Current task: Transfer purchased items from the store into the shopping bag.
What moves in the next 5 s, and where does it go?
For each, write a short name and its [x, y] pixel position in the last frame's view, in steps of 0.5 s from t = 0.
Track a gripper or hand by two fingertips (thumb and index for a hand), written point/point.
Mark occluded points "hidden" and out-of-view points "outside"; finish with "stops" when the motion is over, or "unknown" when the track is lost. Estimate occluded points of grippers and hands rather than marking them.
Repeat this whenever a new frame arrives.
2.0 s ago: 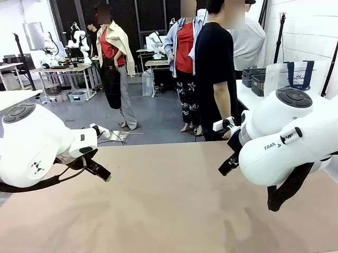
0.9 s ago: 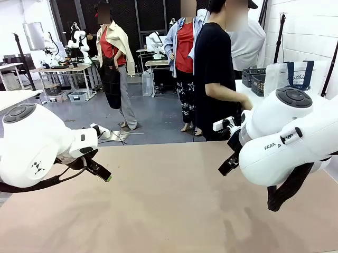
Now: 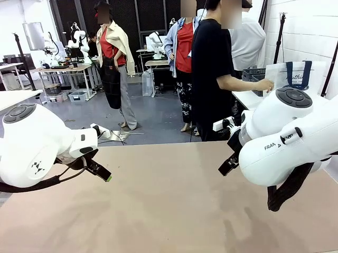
translucent white tote bag with navy handles: [294, 84] [276, 82] [257, 76] [216, 98] [183, 126] [170, 149] [168, 154] stops
hand on the left: [271, 81]/[274, 84] [253, 77]/[257, 79] [232, 74]/[238, 75] [197, 89]/[200, 91] [170, 111]/[169, 116] [162, 129]/[160, 135] [163, 130]/[160, 136] [164, 127]/[162, 134] [164, 126]/[162, 132] [162, 128]/[159, 135] [159, 131]/[157, 138]
hand on the right: outside [245, 93]/[242, 97] outside outside [198, 147]/[200, 153] [193, 159]/[194, 168] [203, 152]/[204, 161] [217, 139]/[219, 148] [228, 129]/[230, 137] outside outside
robot's left gripper: [109, 180]/[92, 170] [109, 180]/[92, 170] [109, 180]/[92, 170] [109, 180]/[92, 170] [109, 180]/[92, 170] [109, 180]/[92, 170] [109, 180]/[92, 170] [109, 180]/[92, 170] [109, 180]/[93, 170] [120, 173]/[103, 166] [122, 158]/[106, 151]
robot's right gripper: [240, 161]/[222, 174] [240, 161]/[222, 174] [240, 161]/[222, 174] [240, 161]/[222, 174] [240, 161]/[222, 174] [240, 161]/[222, 174] [240, 161]/[222, 174] [240, 161]/[222, 174] [239, 162]/[221, 175] [224, 167]/[206, 179] [221, 150]/[203, 161]

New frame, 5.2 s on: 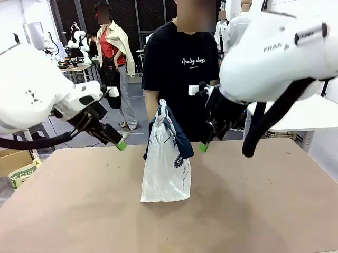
dark gray plastic basket: hidden hidden hidden [275, 85] [275, 85] [285, 81] [299, 86] [302, 109] [288, 143] [272, 160] [270, 161]
brown spiral notebook: hidden hidden hidden hidden [274, 86] [283, 83] [297, 88] [298, 108] [280, 138] [263, 153] [262, 153]
hand on the left: [158, 132]/[156, 139] [184, 133]/[182, 139] [210, 133]/[207, 139] [231, 134]/[228, 140] [229, 135]/[226, 140] [221, 137]/[218, 143] [208, 141]/[204, 146] [198, 143]/[193, 148] outside outside outside
hand on the right: outside outside outside [252, 78]/[253, 84] [258, 78]/[258, 83] [264, 74]/[265, 80] [273, 75]/[275, 81] [273, 87]/[275, 95] [259, 109]/[263, 119] [247, 122]/[256, 132] [248, 124]/[256, 135]
robot's left gripper: [124, 149]/[109, 143] [126, 139]/[112, 133] [125, 139]/[111, 133] [136, 126]/[117, 123] [151, 115]/[129, 117] [154, 112]/[132, 113] [157, 117]/[136, 118] [158, 124]/[138, 126] [159, 126]/[139, 128] [154, 126]/[142, 127] [140, 128]/[139, 128]
robot's right gripper: [218, 140]/[200, 150] [216, 125]/[199, 136] [216, 127]/[199, 137] [211, 115]/[192, 123] [196, 106]/[174, 108] [193, 103]/[170, 103] [186, 110]/[163, 108] [186, 117]/[164, 115] [185, 121]/[163, 119] [176, 122]/[164, 120] [181, 124]/[181, 124]

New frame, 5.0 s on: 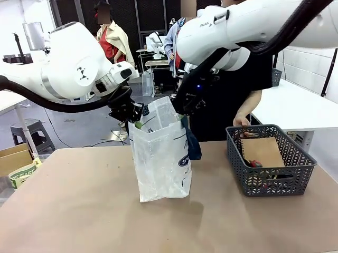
brown spiral notebook: [262, 153] [262, 153] [261, 154] [266, 149] [265, 150] [266, 150] [266, 143] [266, 128] [227, 103] [185, 79] [170, 83]
red and gray handled screwdriver: [254, 164] [254, 164] [254, 164] [256, 165] [258, 165] [259, 163] [258, 150] [248, 126] [213, 91] [177, 61] [160, 77]
yellow and black screwdriver: hidden hidden hidden hidden hidden hidden hidden hidden hidden [260, 159] [259, 142]
black rectangular tool: hidden hidden hidden hidden hidden hidden hidden [250, 158] [249, 158] [247, 156] [247, 137]
hand on the left: outside [214, 103]/[215, 108] [246, 110]/[248, 119] [253, 153]/[252, 167] [257, 160]/[255, 168] [261, 156]/[260, 167] [261, 144]/[257, 157] [247, 121]/[248, 135] [213, 88]/[211, 101] [179, 59]/[174, 69] [165, 68]/[155, 77]
hand on the right: [248, 124]/[256, 135] [252, 110]/[267, 128] [265, 151]/[280, 152] [262, 148]/[277, 151] [265, 152]/[278, 151] [265, 151]/[279, 151] [267, 140]/[277, 143] [269, 122]/[270, 134] [260, 141]/[266, 147] [250, 157]/[261, 158] [243, 129]/[255, 141]
robot's left gripper: [140, 128]/[139, 128] [129, 129]/[128, 129] [126, 131]/[126, 131] stops
robot's right gripper: [181, 124]/[181, 124] [203, 127]/[203, 127] [208, 124]/[207, 124] stops

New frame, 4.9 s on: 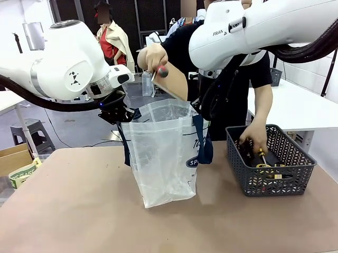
brown spiral notebook: [171, 82] [168, 98] [163, 143] [163, 167] [164, 171] stops
red and gray handled screwdriver: [161, 70] [159, 104] [162, 134] hidden hidden hidden hidden hidden hidden hidden hidden
yellow and black screwdriver: [262, 154] [244, 104] [206, 91] [181, 94] hidden hidden hidden hidden hidden hidden hidden
black rectangular tool: [247, 150] [241, 92] [206, 77] [182, 77] hidden hidden hidden hidden hidden hidden hidden
yellow tape measure: [263, 169] [263, 169] [263, 169] [263, 169] [263, 169] [263, 169] [263, 169] [261, 169] [258, 168] [256, 168] [234, 145]
yellow and black pliers: [274, 169] [274, 169] [274, 169] [274, 169] [274, 169] [274, 169] [274, 169] [275, 169] [276, 170] [276, 169] [253, 146]
hand on the left: [165, 61]/[156, 71] [162, 94]/[153, 101] [161, 128]/[153, 135] [161, 107]/[159, 119] [157, 75]/[159, 87] [152, 60]/[154, 67] [172, 71]/[175, 78] [203, 98]/[205, 104] [236, 137]/[232, 144] [258, 163]/[250, 169] [238, 140]/[231, 148]
hand on the right: [241, 142]/[256, 153] [243, 85]/[245, 102] [206, 74]/[207, 89] [184, 71]/[182, 89] [170, 88]/[173, 103] [157, 113]/[170, 121] [204, 97]/[208, 107] [241, 113]/[245, 121] [256, 145]/[267, 153] [266, 164]/[280, 171] [246, 140]/[255, 149]

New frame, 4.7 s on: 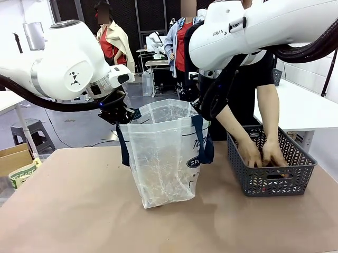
yellow tape measure: [256, 169] [219, 129] [183, 90] [168, 114] [168, 182] [169, 195] stops
yellow and black pliers: [276, 169] [238, 131] [200, 93] hidden hidden hidden hidden hidden hidden hidden hidden
clear tape dispenser: [255, 182] [255, 182] [255, 182] [255, 182] [255, 182] [255, 182] [255, 182] [255, 181] [256, 176] [257, 172] [253, 146]
red and blue capped markers: [265, 188] [265, 188] [265, 188] [265, 188] [265, 188] [265, 188] [265, 188] [265, 186] [267, 175] [268, 165] [268, 140]
hand on the left: [260, 166]/[252, 171] [224, 123]/[217, 133] [188, 81]/[182, 96] [169, 83]/[161, 96] [162, 113]/[149, 121] [185, 129]/[177, 138] [215, 140]/[216, 153] [241, 151]/[248, 166] [251, 155]/[253, 167] [261, 160]/[258, 169] [257, 136]/[255, 148]
hand on the right: [266, 164]/[279, 170] [233, 125]/[238, 134] [200, 86]/[197, 98] [179, 83]/[178, 96] [168, 105]/[174, 117] [199, 128]/[208, 138] [240, 150]/[251, 158] [273, 167]/[285, 174] [268, 160]/[280, 169] [264, 154]/[275, 164] [263, 133]/[273, 141]

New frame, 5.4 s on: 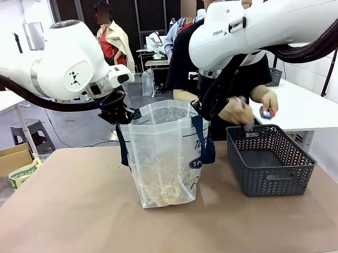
dark gray plastic basket: [270, 161] [270, 161] [270, 161] [270, 161] [270, 161] [270, 161] [270, 161] [270, 161] [270, 161] [269, 146] [268, 132]
clear tape dispenser: [247, 115] [167, 80] [163, 102] hidden hidden hidden hidden hidden hidden hidden hidden
red and blue capped markers: [267, 112] [207, 89] [174, 100] hidden hidden hidden hidden hidden hidden hidden hidden
hand on the left: [246, 103]/[249, 120] [190, 74]/[187, 89] [167, 88]/[159, 105] [165, 86]/[155, 103] [174, 99]/[166, 110] [176, 120]/[171, 127] [176, 121]/[171, 128] [174, 120]/[169, 128] [167, 124]/[162, 131] [166, 125]/[162, 133] [167, 126]/[163, 134]
hand on the right: [265, 109]/[273, 112] [207, 83]/[211, 93] [173, 95]/[178, 107] [170, 87]/[169, 105] [216, 91]/[214, 104] [244, 120]/[246, 127] [243, 132]/[246, 139] [244, 129]/[248, 138] [247, 121]/[253, 136] [248, 111]/[252, 124] [249, 103]/[251, 113]

